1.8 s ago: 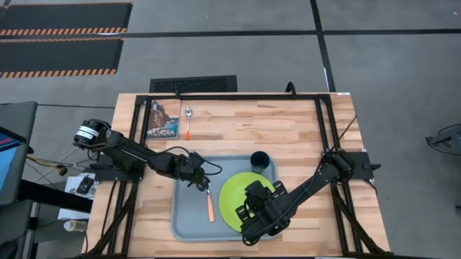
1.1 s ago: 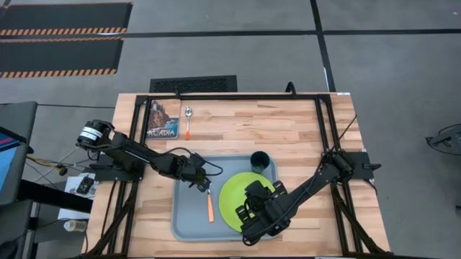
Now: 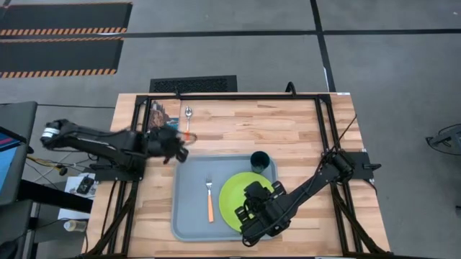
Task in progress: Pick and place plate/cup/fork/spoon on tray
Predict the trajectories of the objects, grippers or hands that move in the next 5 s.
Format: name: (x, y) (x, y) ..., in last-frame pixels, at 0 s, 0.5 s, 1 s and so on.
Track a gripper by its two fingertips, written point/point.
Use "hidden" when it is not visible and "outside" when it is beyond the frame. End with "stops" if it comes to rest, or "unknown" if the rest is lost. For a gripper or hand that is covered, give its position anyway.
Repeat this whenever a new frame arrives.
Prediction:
spoon with orange handle: (188, 123) (188, 123) (188, 123) (188, 123) (189, 123) (189, 124) (189, 134) (188, 145) stops
robot's left gripper: (182, 139)/(185, 141) (179, 115)/(187, 117) (184, 119)/(191, 122) (186, 122)/(191, 123) (189, 123)/(189, 123) (191, 122)/(191, 122) (193, 131)/(193, 131) (194, 145)/(194, 145) stops
robot's right gripper: (249, 196)/(255, 192) (247, 194)/(253, 190) (247, 193)/(253, 189) (247, 193)/(253, 189) (247, 193)/(252, 189) (241, 188)/(247, 185) (223, 165)/(229, 161) (197, 143)/(201, 138) (193, 133)/(202, 125) (188, 133)/(198, 125) (193, 128)/(194, 128)

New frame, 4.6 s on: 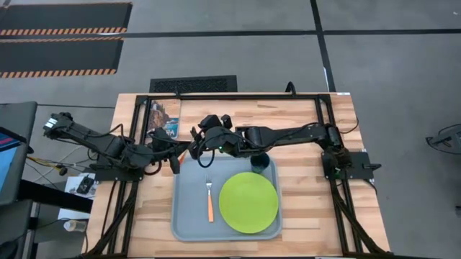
spoon with orange handle: (187, 147) (188, 147) (193, 149) (188, 187) (189, 202) (197, 198) (219, 188) (233, 184) (218, 193) (199, 201) (197, 199)
robot's left gripper: (191, 143)/(191, 143) (191, 143)/(191, 143) (183, 145)/(183, 150) (166, 133)/(164, 139) (166, 134)/(165, 140) (166, 134)/(166, 140) (167, 135)/(166, 141) (166, 131)/(166, 137) stops
robot's right gripper: (189, 131)/(197, 125) (193, 128)/(194, 128) (194, 125)/(194, 125) (184, 164)/(184, 164) (184, 186)/(184, 186) (189, 180)/(189, 180) (203, 173)/(203, 173) (241, 155)/(241, 155) (214, 176)/(214, 176) (195, 181)/(195, 181) (193, 178)/(193, 178)

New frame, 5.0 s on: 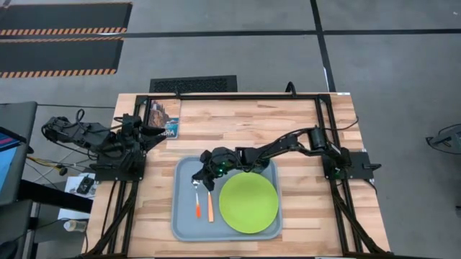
robot's left gripper: (166, 131)/(167, 137) (166, 131)/(167, 137) (166, 130)/(167, 136) (166, 130)/(167, 136) (166, 130)/(167, 135) (166, 129)/(167, 135) (166, 129)/(167, 135) (166, 130)/(167, 136) (165, 127)/(166, 132) (164, 126)/(166, 131) (144, 117)/(143, 123)
robot's right gripper: (193, 178)/(193, 178) (194, 179)/(194, 179) (195, 178)/(196, 178) (197, 179)/(198, 177) (197, 178)/(198, 176) (197, 179)/(199, 175) (195, 179)/(198, 174) (194, 180)/(196, 175) (193, 165)/(194, 159) (228, 134)/(226, 126) (252, 117)/(251, 109)

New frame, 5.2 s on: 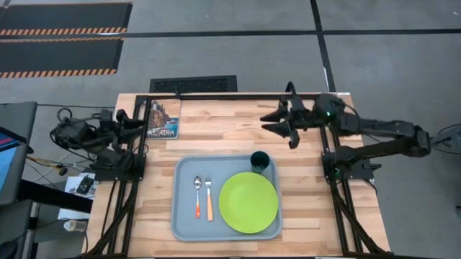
robot's left gripper: (147, 122)/(147, 128) (165, 133)/(166, 140) (164, 133)/(165, 140) (165, 136)/(165, 143) (167, 137)/(167, 144) (167, 136)/(169, 143) (167, 135)/(169, 142) (168, 135)/(171, 142) (176, 149)/(177, 157) (175, 174)/(171, 183) (176, 174)/(171, 183)
robot's right gripper: (260, 125)/(259, 117) (276, 139)/(273, 132) (302, 128)/(297, 121) (296, 147)/(294, 139) (312, 157)/(307, 149) (302, 162)/(298, 154) (294, 168)/(291, 160) (290, 163)/(288, 155) stops

